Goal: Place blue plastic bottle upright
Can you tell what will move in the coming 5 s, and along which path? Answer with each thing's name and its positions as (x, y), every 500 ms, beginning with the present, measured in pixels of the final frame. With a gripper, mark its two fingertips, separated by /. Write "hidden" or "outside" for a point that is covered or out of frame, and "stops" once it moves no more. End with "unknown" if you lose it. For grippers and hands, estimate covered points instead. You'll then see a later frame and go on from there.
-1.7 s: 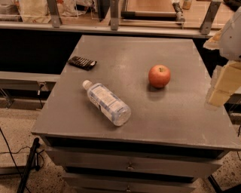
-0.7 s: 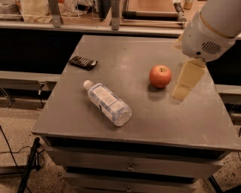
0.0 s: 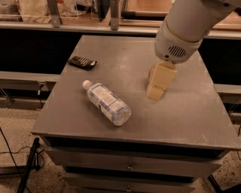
robot gripper with yellow fingers: (151, 101)/(156, 46) (141, 100)/(148, 46) (119, 104)/(130, 50) (100, 108)/(116, 54) (96, 107)/(117, 55) (88, 106)/(119, 60) (81, 106)/(118, 66) (77, 106)/(118, 71) (75, 107)/(119, 75) (85, 105)/(111, 84) (92, 102)/(108, 88)

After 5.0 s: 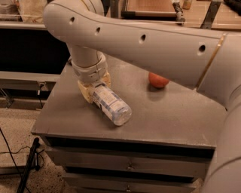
clear plastic bottle with blue label: (109, 102) (108, 102) (115, 100) (126, 95) (135, 87) (135, 87) (133, 74) (131, 57) (127, 45) stops
robot gripper with yellow fingers: (92, 102)/(108, 88) (90, 102)/(107, 88) (96, 98)/(114, 84) (104, 92)/(122, 78) (112, 86)/(128, 71) (112, 86)/(128, 70) (109, 71)/(125, 55) (106, 53)/(120, 36) (104, 38)/(115, 23) (108, 37)/(118, 21) (108, 35)/(118, 20)

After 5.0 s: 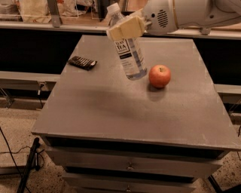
clear plastic bottle with blue label: (127, 43) (123, 42) (121, 42) (121, 42) (122, 48) (123, 57) (125, 67) (128, 73) (129, 79) (128, 83) (127, 84)
robot gripper with yellow fingers: (108, 35)/(118, 20) (104, 35)/(114, 19) (104, 34)/(114, 17) (104, 33)/(115, 14) (107, 41)/(118, 21) (110, 52)/(122, 34) (114, 64)/(126, 46) (117, 71)/(129, 53) (117, 77)/(128, 58) (117, 86)/(128, 59) (118, 104)/(131, 53)

